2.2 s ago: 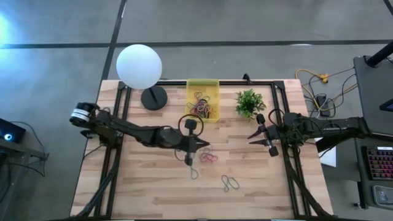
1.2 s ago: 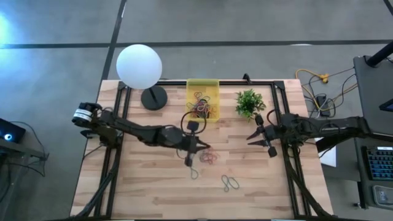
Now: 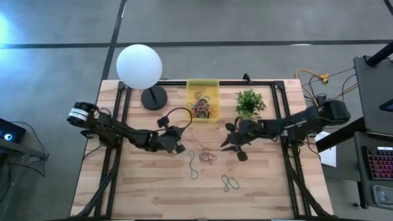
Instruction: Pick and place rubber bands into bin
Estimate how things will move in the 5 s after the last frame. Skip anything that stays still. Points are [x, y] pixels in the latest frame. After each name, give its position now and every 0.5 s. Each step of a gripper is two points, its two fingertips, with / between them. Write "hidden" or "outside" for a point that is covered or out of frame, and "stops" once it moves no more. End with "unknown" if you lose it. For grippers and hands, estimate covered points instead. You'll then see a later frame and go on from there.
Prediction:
red rubber band: [199, 145] [196, 143] [194, 141] [193, 140] [194, 140] hidden hidden [234, 145] [233, 147] stops
orange rubber band: [194, 141] [194, 141] [194, 142] [195, 142] [198, 143] hidden hidden [234, 145] [231, 148] [228, 151] [227, 150]
robot's right gripper: [222, 150]/[221, 147] [206, 151]/[205, 149] [205, 146]/[204, 144] [204, 147]/[203, 145] [203, 146]/[203, 146] [209, 144]/[209, 144] [234, 140]/[234, 140] [232, 145]/[232, 145] [231, 148]/[230, 144] [227, 150]/[226, 146] [224, 146]/[223, 143]

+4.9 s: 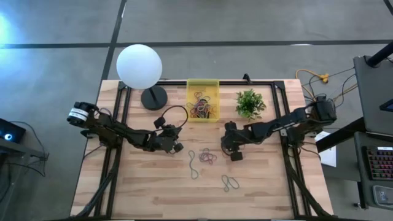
orange rubber band: [227, 150] [227, 150] [227, 149] [225, 146] [224, 137] [213, 116] [204, 105] [205, 107] stops
robot's left gripper: [181, 128]/[181, 128] [181, 128]/[181, 128] [181, 128]/[181, 128] [181, 128]/[181, 128] [181, 128]/[181, 128] [182, 128]/[182, 128] [182, 129]/[182, 129] [186, 141]/[186, 141] [192, 149]/[192, 149] [196, 151]/[195, 153] [204, 149]/[204, 153]
robot's right gripper: [224, 146]/[223, 143] [223, 147]/[223, 144] [222, 144]/[222, 144] [221, 141]/[221, 141] [222, 131]/[222, 131] [212, 104]/[212, 104] [202, 98]/[202, 97] [205, 109]/[205, 103] [223, 135]/[220, 129] [238, 147]/[235, 142] [243, 147]/[240, 142]

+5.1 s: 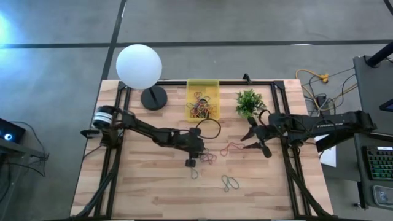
robot's right gripper: [243, 148]/[241, 142] [244, 147]/[242, 142] [244, 147]/[242, 142] [244, 147]/[242, 142] [244, 147]/[242, 143] [244, 147]/[242, 143] [244, 146]/[242, 143] [243, 148]/[242, 145] [235, 150]/[233, 145] [232, 151]/[230, 145] [230, 149]/[228, 142]

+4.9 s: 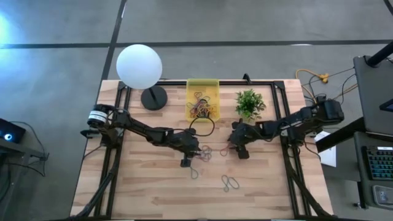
red rubber band: [232, 149] [232, 149] [232, 148] [231, 148] [232, 147] [232, 145] [228, 136] [220, 121] [212, 106] [200, 108] [198, 110]
robot's right gripper: [229, 148]/[228, 142] [230, 149]/[230, 144] [232, 148]/[231, 145] [232, 149]/[232, 145] [232, 148]/[232, 147] [236, 145]/[236, 145] [230, 136]/[230, 136] [224, 117]/[224, 117] [214, 102]/[214, 102] [202, 100]/[202, 100] [202, 107]/[203, 103]

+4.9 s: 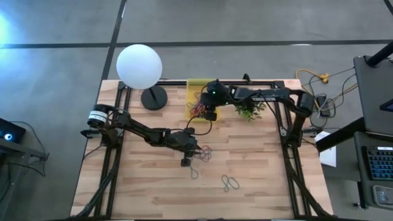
green rubber band: [193, 165] [193, 165] [193, 165] [193, 165] [193, 165] [193, 165] [193, 165] [193, 166] [193, 167] [193, 163] [196, 139]
robot's left gripper: [202, 150]/[201, 153] [200, 152]/[200, 155] [191, 161]/[190, 164] [193, 148]/[193, 151] [193, 148]/[193, 151] [191, 150]/[191, 153] [189, 153]/[189, 156] [188, 158]/[188, 161] [189, 157]/[189, 157] [194, 153]/[194, 153] [196, 132]/[196, 132]
robot's right gripper: [201, 106]/[201, 103] [216, 116]/[215, 110] [236, 129]/[234, 124] [243, 140]/[242, 136] [243, 143]/[241, 139] [241, 147]/[239, 143] stops

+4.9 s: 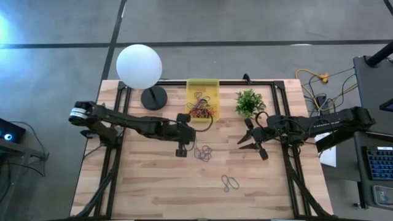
green rubber band: [195, 144] [198, 122] [201, 101] [202, 103] [202, 105] stops
robot's left gripper: [195, 137]/[195, 137] [200, 108]/[200, 108] [199, 92]/[199, 92] [202, 101]/[202, 101] [201, 101]/[202, 104] [198, 125]/[197, 128] [198, 144]/[197, 148] [197, 146]/[196, 150] [198, 147]/[197, 151] [199, 150]/[198, 152] [197, 151]/[197, 151]

